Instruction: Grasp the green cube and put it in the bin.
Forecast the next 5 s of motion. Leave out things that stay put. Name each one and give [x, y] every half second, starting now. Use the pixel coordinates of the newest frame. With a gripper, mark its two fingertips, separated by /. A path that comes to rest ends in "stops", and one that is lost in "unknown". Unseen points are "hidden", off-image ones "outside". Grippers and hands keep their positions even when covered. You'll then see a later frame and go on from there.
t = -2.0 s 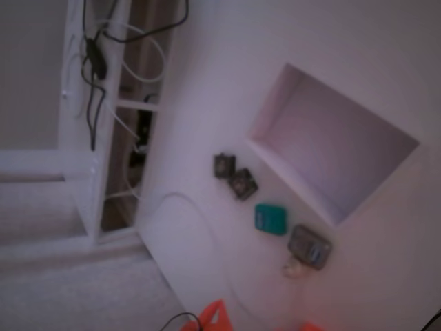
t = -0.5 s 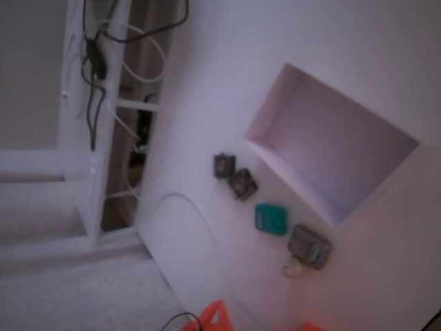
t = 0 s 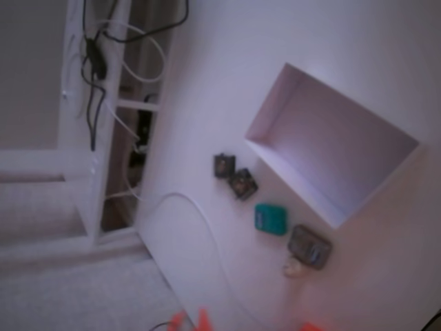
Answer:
green rounded box: [271, 219] [271, 219] [271, 219] [271, 219] [271, 219] [271, 219] [271, 219] [270, 219] [268, 212] [234, 192] [276, 142]
orange robot gripper: [183, 313]/[203, 310] [141, 273]/[178, 294] [203, 221]/[233, 263] [234, 221]/[255, 273] [261, 202]/[273, 254] [266, 195]/[276, 244] [267, 192]/[274, 235] [270, 201]/[272, 233] [268, 196]/[270, 226] [231, 177]/[236, 207] [269, 121]/[277, 160]

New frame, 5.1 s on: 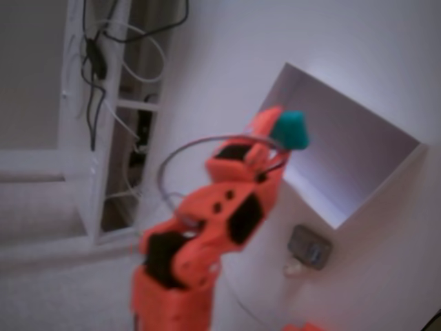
green rounded box: [289, 130] [300, 127] [309, 130] stops
orange robot gripper: [280, 108]/[289, 149] [223, 138]/[244, 167] [116, 195]/[153, 204] [116, 250]/[153, 250] [158, 276]/[190, 277] [183, 284]/[207, 285] [205, 288]/[218, 289] [226, 292]/[230, 292] stops

